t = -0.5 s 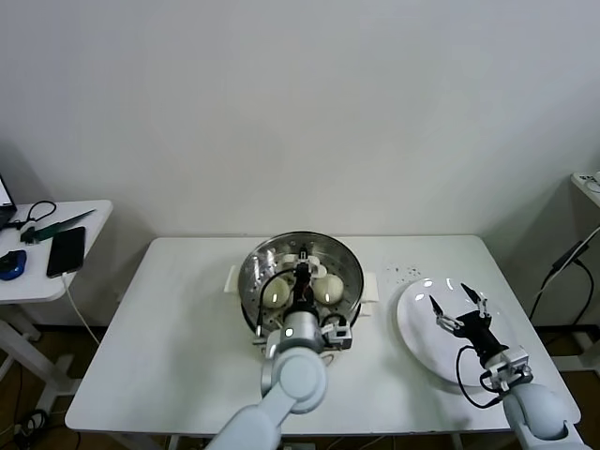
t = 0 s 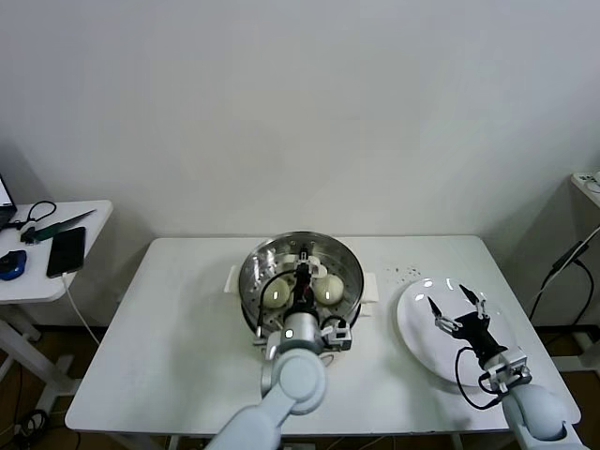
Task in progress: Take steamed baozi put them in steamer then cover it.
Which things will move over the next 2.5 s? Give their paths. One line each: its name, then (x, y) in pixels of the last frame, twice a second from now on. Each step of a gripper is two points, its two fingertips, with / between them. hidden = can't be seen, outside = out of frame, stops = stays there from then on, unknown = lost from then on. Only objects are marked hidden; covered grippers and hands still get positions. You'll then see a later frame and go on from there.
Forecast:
robot's left gripper: (301, 248)/(301, 251) (298, 243)/(299, 257) (276, 241)/(285, 269) (244, 247)/(265, 275) (181, 259)/(222, 275) (134, 303)/(179, 305)

